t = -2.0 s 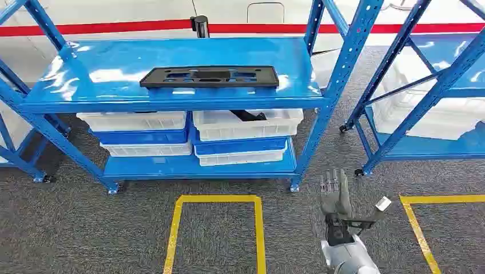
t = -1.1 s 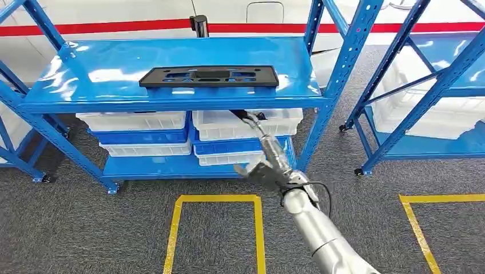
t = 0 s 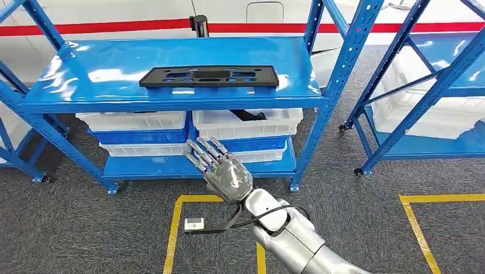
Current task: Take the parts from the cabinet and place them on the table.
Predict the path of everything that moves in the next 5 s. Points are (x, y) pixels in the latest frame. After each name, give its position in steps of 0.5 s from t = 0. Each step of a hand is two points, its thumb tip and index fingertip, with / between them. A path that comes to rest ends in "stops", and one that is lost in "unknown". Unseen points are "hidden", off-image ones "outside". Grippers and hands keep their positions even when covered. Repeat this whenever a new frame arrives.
black plastic license plate bracket: (209, 76) (209, 76) (209, 76) (210, 77) (211, 78) (205, 83) (218, 91) (218, 101) (218, 112) (220, 123) (227, 134)
five-fingered robot hand: (208, 187)/(184, 153) (208, 183)/(183, 149) (208, 183)/(183, 149) (201, 185)/(182, 150) (201, 184)/(181, 149) (201, 187)/(182, 151) (202, 190)/(182, 154) (205, 186)/(186, 150) (208, 183)/(191, 145) (211, 180)/(195, 141) (211, 179)/(195, 141)

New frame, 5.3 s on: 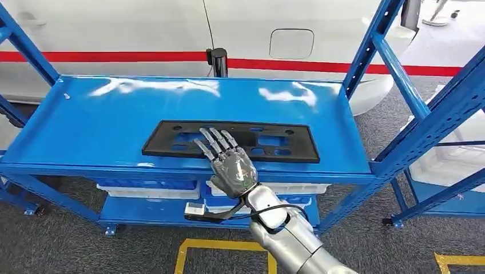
black plastic license plate bracket: (232, 141) (246, 152) (255, 148) (253, 144) (249, 140) (240, 133) (235, 95) (248, 85) (254, 79) (248, 80) (241, 83)
five-fingered robot hand: (211, 178)/(196, 140) (226, 167)/(211, 131) (238, 156)/(228, 124) (240, 153)/(235, 127) (242, 153)/(240, 134) (243, 150)/(243, 137) (251, 135)/(257, 116) (247, 125)/(261, 114) (243, 119)/(262, 111) (239, 120)/(259, 112) (235, 126)/(255, 116)

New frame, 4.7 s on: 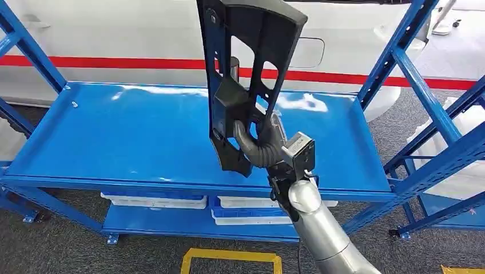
black plastic license plate bracket: (245, 82) (239, 84) (234, 86) (230, 87) (228, 88) (227, 89) (223, 92) (219, 98) (218, 102) (216, 103) (213, 107)
five-fingered robot hand: (237, 123)/(257, 114) (234, 127)/(254, 118) (232, 132)/(251, 121) (231, 136)/(250, 125) (230, 138)/(249, 127) (230, 140)/(249, 129) (229, 144)/(248, 133) (228, 152)/(246, 139) (228, 157)/(246, 143) (226, 160)/(245, 146) (223, 163)/(242, 149)

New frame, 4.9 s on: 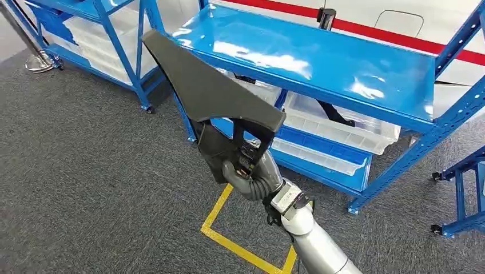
black plastic license plate bracket: (217, 106) (196, 116) (181, 138) (217, 133) (238, 119) (235, 92) (236, 89) stops
five-fingered robot hand: (226, 163)/(245, 148) (209, 170)/(228, 156) (198, 188)/(216, 172) (223, 184)/(242, 168) (238, 175)/(258, 159) (236, 157)/(258, 142) (239, 156)/(261, 141) (236, 154)/(259, 140) stops
human hand on the right: outside outside outside outside outside (52, 85)/(58, 87) (107, 67)/(112, 70) (136, 55)/(141, 59) outside outside (271, 43)/(276, 45)

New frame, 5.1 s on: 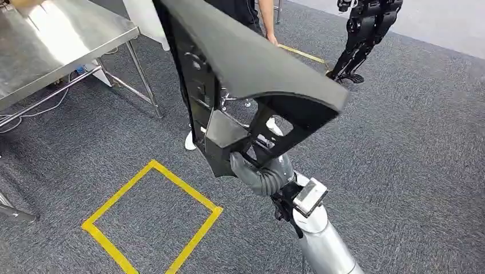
black plastic license plate bracket: (239, 89) (235, 89) (233, 90) (232, 89) (236, 86) (237, 86) (235, 87) (232, 88) (229, 89) stops
human hand on the right: (271, 43)/(276, 45) (300, 51)/(304, 54) (338, 61)/(342, 65) (363, 69)/(366, 73) (369, 74)/(371, 78) (372, 75)/(375, 80) (378, 82)/(380, 88) (385, 96)/(387, 102) (393, 109)/(394, 115) (427, 131)/(428, 137) (468, 158)/(469, 165)
human hand on the left: outside outside outside outside outside outside outside outside outside (413, 0)/(420, 2) (465, 1)/(471, 6)

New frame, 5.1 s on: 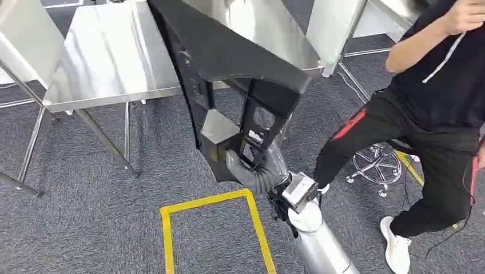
black plastic license plate bracket: (227, 89) (227, 89) (228, 90) (229, 92) (229, 95) (232, 96) (226, 99) (213, 102) (197, 95) (189, 92) (186, 92)
five-fingered robot hand: (229, 152)/(252, 138) (229, 151)/(252, 137) (230, 153)/(253, 139) (232, 154)/(254, 140) (233, 157)/(255, 142) (234, 157)/(256, 143) (231, 158)/(252, 143) (223, 156)/(242, 141) (212, 147)/(230, 132) (207, 144)/(225, 128) (206, 144)/(223, 127)

